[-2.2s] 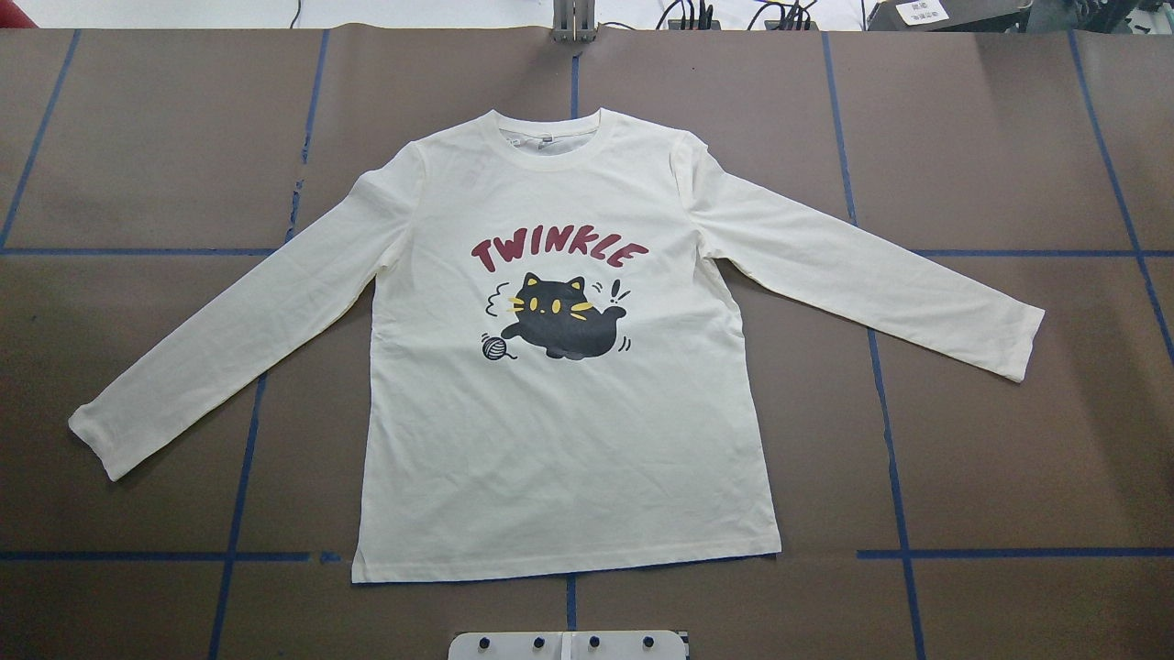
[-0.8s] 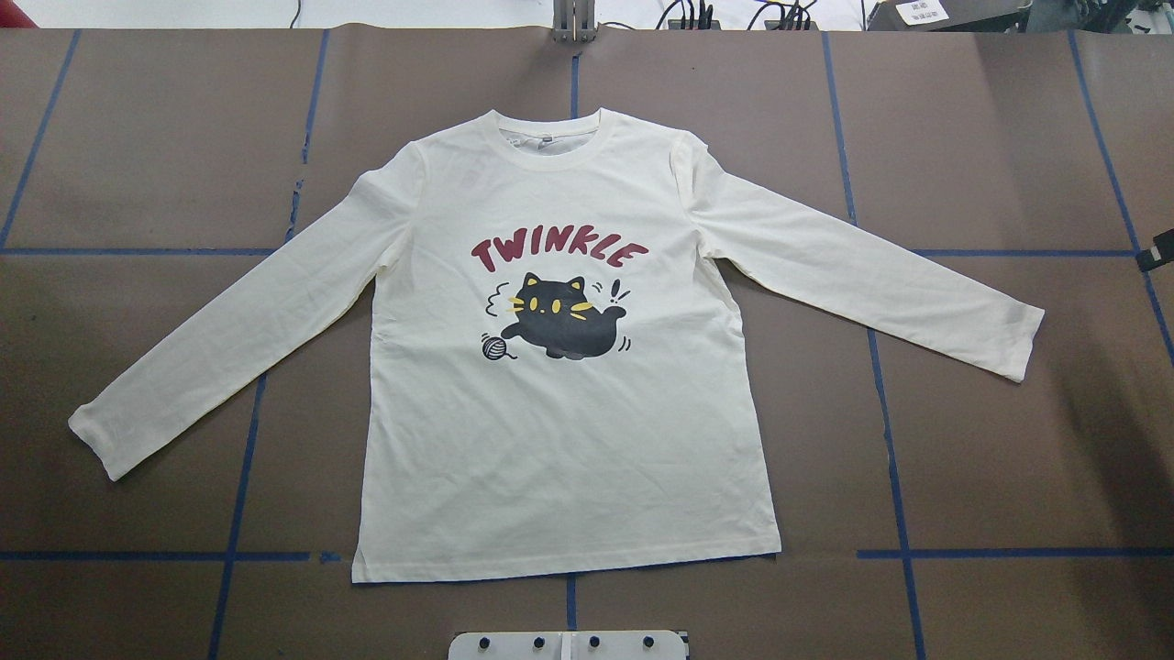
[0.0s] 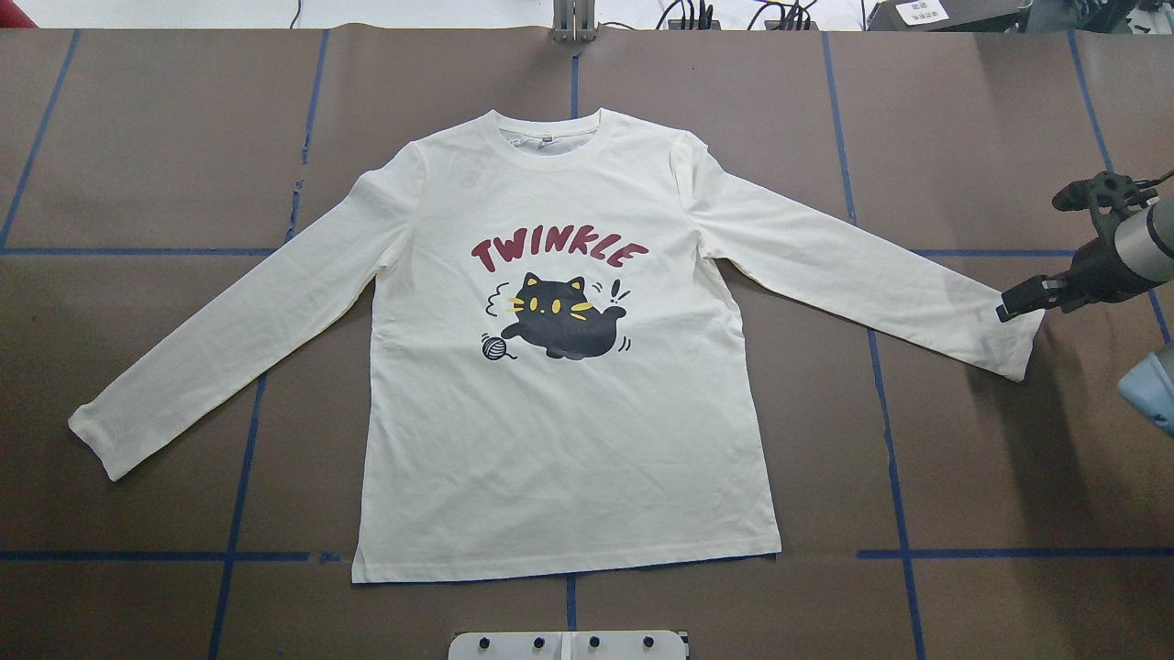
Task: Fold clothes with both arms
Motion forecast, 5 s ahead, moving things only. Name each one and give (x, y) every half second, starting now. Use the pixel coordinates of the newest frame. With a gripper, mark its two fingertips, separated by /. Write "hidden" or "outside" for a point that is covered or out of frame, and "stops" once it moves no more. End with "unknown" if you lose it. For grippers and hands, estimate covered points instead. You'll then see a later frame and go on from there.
white long-sleeve cat shirt: (558, 345) (558, 345) (558, 345) (558, 345) (557, 345) (555, 344) (542, 341) (531, 339) (516, 350) stops
robot's right gripper: (1002, 316)/(1060, 307) (997, 332)/(1055, 324) (1001, 340)/(1059, 332) (1005, 342)/(1050, 335) (1019, 336)/(1020, 336) (985, 305)/(986, 305) (877, 180)/(879, 180) (635, 55)/(636, 56) (440, 151)/(442, 151) (355, 211)/(366, 210) (333, 233)/(396, 232)

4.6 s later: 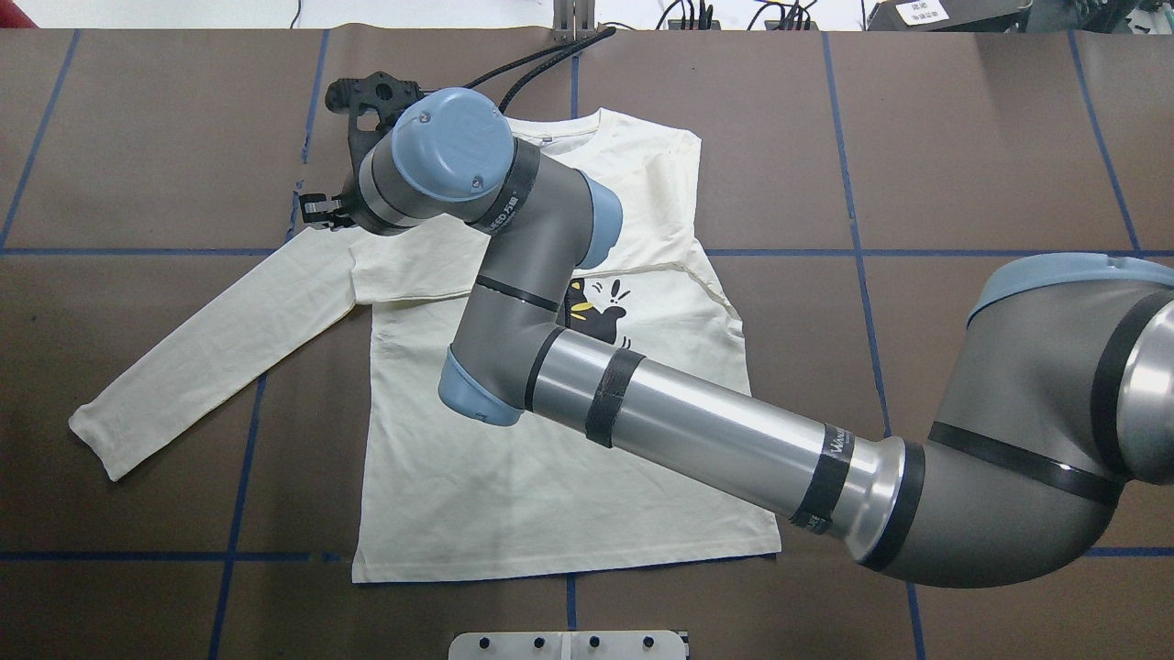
robot's left gripper: outside outside outside/(24, 267) (59, 384)/(124, 358) (71, 441)/(138, 411) (66, 449)/(131, 421) (68, 449)/(128, 424) (82, 446)/(125, 428) (105, 438)/(115, 433) (136, 427)/(137, 426) (224, 306)/(225, 305)
robot's right gripper: (337, 223)/(367, 221) (344, 229)/(420, 231) (516, 197)/(589, 200) (719, 172)/(788, 165) (769, 174)/(837, 164) (771, 174)/(839, 164) (770, 174)/(838, 165) (768, 174)/(837, 164) (769, 174)/(837, 164) (784, 176)/(852, 166) (858, 191)/(926, 183)

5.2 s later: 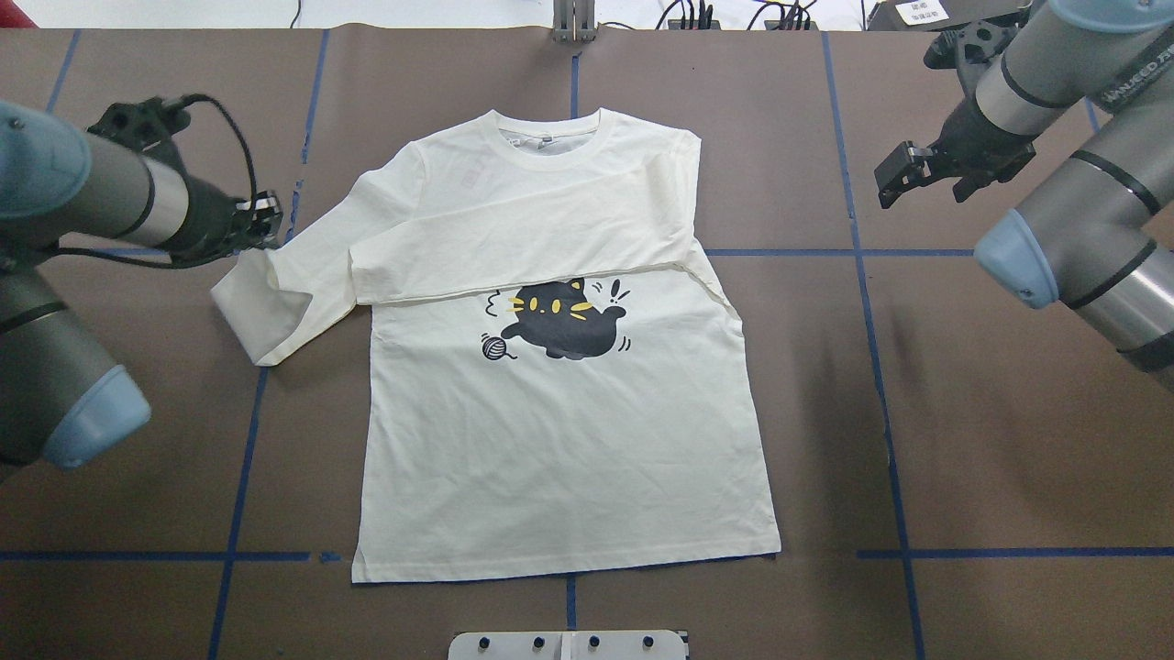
robot's left gripper: (273, 247)/(274, 246) (459, 126)/(460, 125) (630, 156)/(631, 155) (692, 234)/(717, 216) (635, 260)/(697, 227) (501, 292)/(571, 274) (384, 327)/(457, 322) (375, 328)/(449, 324) stops
robot's right gripper: (883, 202)/(951, 196) (930, 225)/(998, 221) (932, 226)/(999, 223) (932, 227)/(1000, 224) (920, 227)/(988, 224) (816, 293)/(884, 297) (737, 416)/(805, 425) (735, 513)/(804, 519) (738, 527)/(806, 531) (753, 532)/(778, 534) (763, 533)/(765, 533)

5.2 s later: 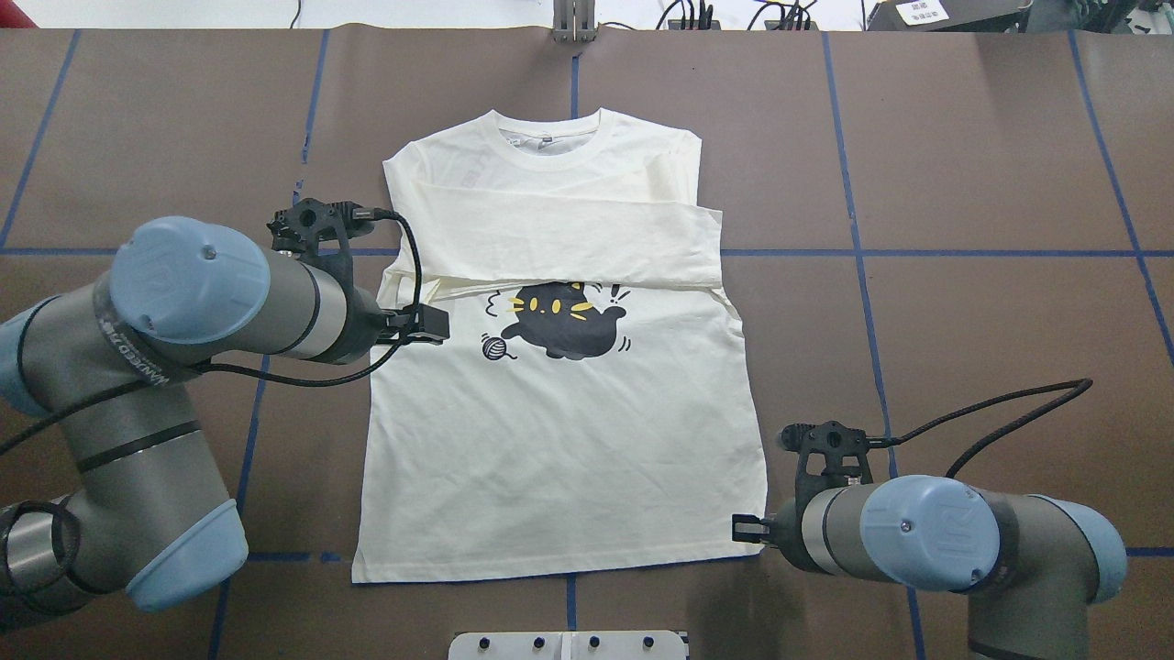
white long-sleeve cat shirt: (561, 356) (561, 356) (561, 356) (561, 356) (561, 356) (561, 356) (560, 358) (565, 379) (578, 424) (581, 425) (578, 392)
robot's left gripper: (362, 348)/(434, 339) (350, 482)/(415, 457) (354, 573)/(417, 545) (346, 576)/(404, 551) (347, 573)/(395, 552) (362, 567)/(383, 558) (366, 565)/(377, 561) (376, 569)/(378, 568) (388, 600)/(390, 599) outside (371, 588)/(374, 587)
robot's right gripper: (758, 531)/(759, 531) (747, 524)/(748, 524) (744, 523)/(746, 523) (744, 522)/(745, 522) (744, 522)/(746, 522) (745, 522)/(746, 522) (745, 520)/(747, 520) (759, 511)/(761, 511) (802, 560)/(804, 560) (837, 613)/(839, 613) (794, 484)/(795, 484)

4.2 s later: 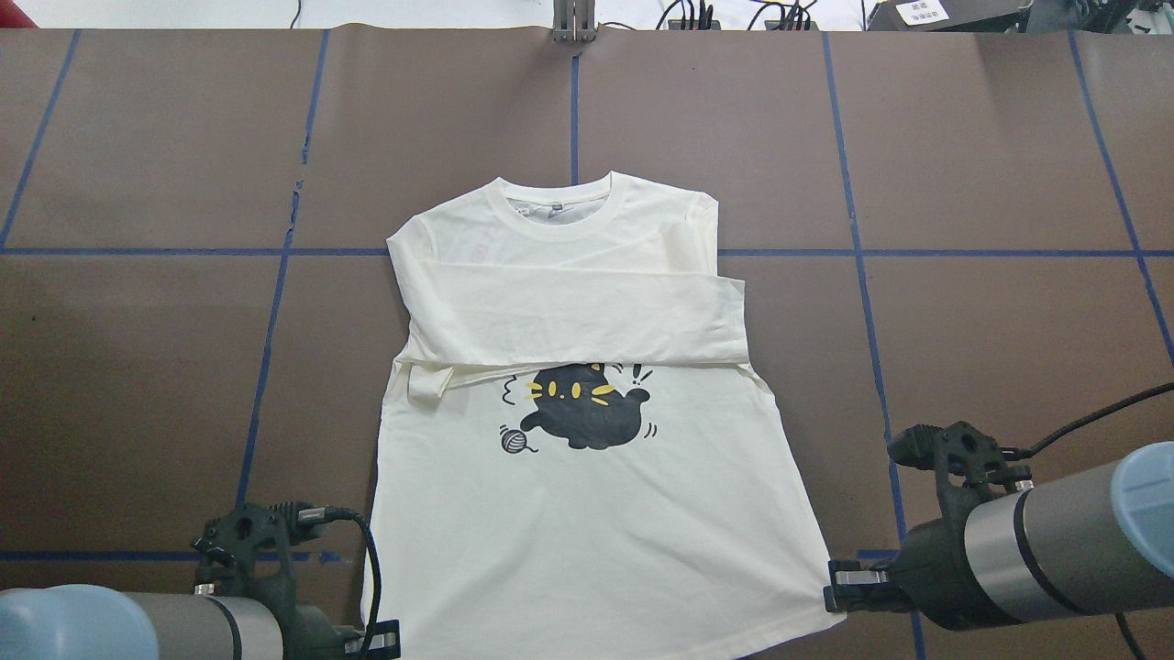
white long-sleeve cat shirt: (583, 444) (580, 410) (576, 376) (572, 343) (565, 327) (559, 314) stops
robot's left gripper: (377, 646)/(380, 645) (371, 652)/(374, 652) (366, 524)/(368, 523) (359, 377)/(362, 376) (378, 272)/(381, 271) (361, 243)/(363, 242) (372, 234)/(373, 234) (379, 230)/(386, 228) (348, 228)/(407, 207) (349, 227)/(414, 204) (351, 227)/(417, 203)
robot's right gripper: (827, 598)/(829, 599) (825, 576)/(827, 576) (785, 398)/(787, 399) (763, 282)/(764, 282) (731, 223)/(732, 224) (715, 181)/(716, 182) (714, 173)/(715, 173) (709, 178)/(713, 179) (701, 185)/(737, 201) (706, 288)/(768, 305) (700, 331)/(758, 344)

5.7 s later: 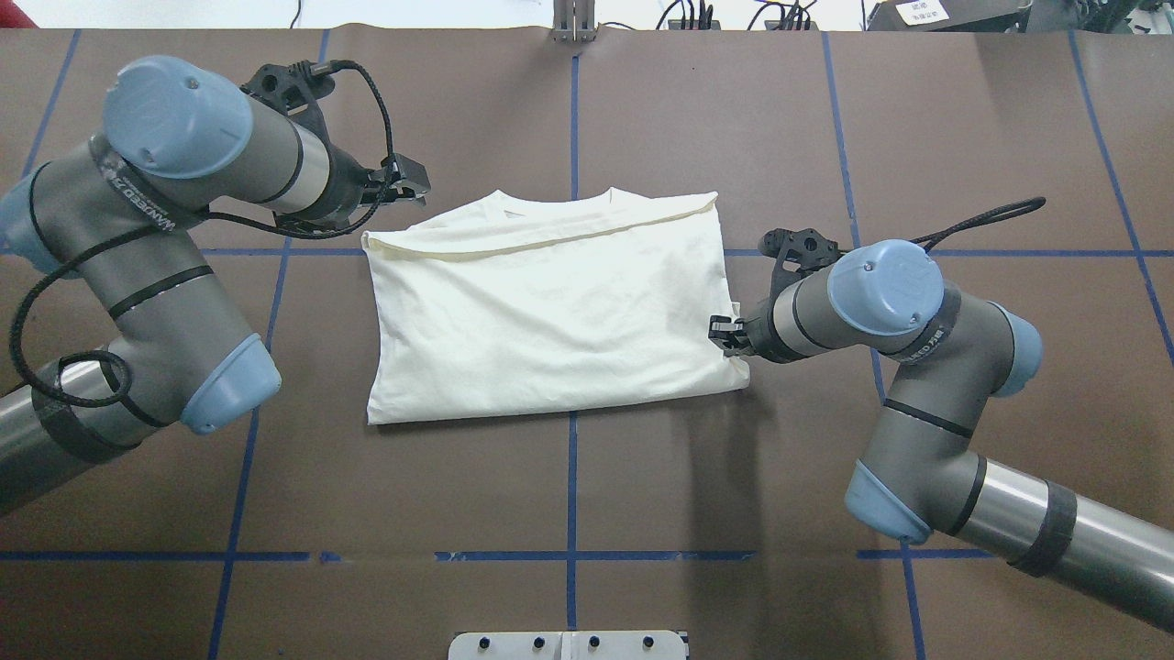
white long-sleeve cat shirt: (558, 308) (599, 350) (662, 433) (674, 461) (684, 484) (684, 484) (684, 484) (684, 484) (685, 481) (647, 450) (587, 407)
robot's left gripper: (353, 225)/(420, 201) (352, 225)/(419, 201) (353, 226)/(420, 203) (356, 231)/(423, 208) (390, 312)/(456, 285) (449, 446)/(507, 412) (455, 480)/(508, 447) (459, 467)/(492, 446) (474, 452)/(474, 452) (447, 381)/(448, 381) (425, 246)/(425, 245)
robot's right gripper: (729, 351)/(731, 351) (768, 441)/(769, 441) (796, 590)/(796, 590) outside (751, 534)/(823, 544) (746, 389)/(815, 411) (745, 374)/(812, 397) stops

